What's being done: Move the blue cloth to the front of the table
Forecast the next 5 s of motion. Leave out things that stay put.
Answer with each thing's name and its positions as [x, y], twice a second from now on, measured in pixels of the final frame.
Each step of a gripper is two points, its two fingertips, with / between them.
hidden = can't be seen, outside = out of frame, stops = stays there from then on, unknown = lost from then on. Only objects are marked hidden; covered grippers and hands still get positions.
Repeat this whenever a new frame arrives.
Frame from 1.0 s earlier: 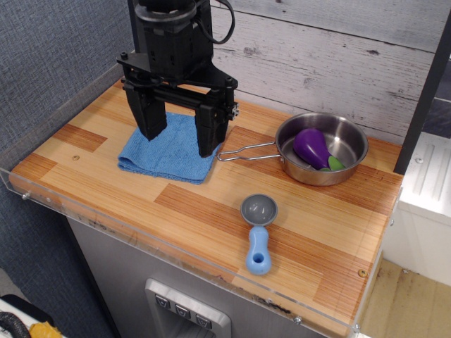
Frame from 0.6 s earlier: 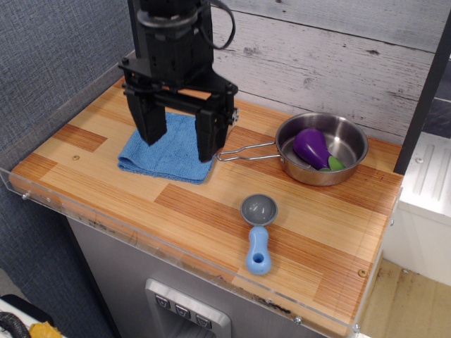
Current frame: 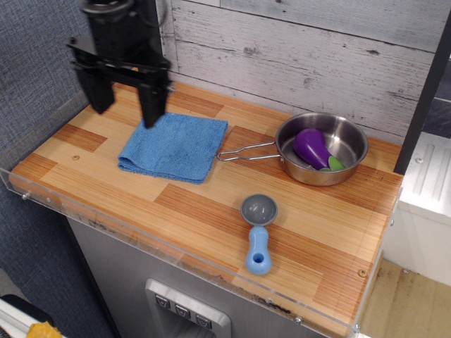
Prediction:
blue cloth: [173, 147] [173, 147] [173, 147] [173, 147] [173, 148] [166, 158] [142, 184] [134, 193] [144, 178] stops
black gripper: [103, 111]/[150, 127] [119, 126]/[163, 137] [141, 134]/[183, 144] [145, 142]/[185, 152] [146, 149]/[185, 160] [138, 158]/[177, 171] [113, 182]/[151, 198] [104, 189]/[142, 205] [123, 153]/[162, 166] [108, 127]/[149, 141] [99, 112]/[141, 126]

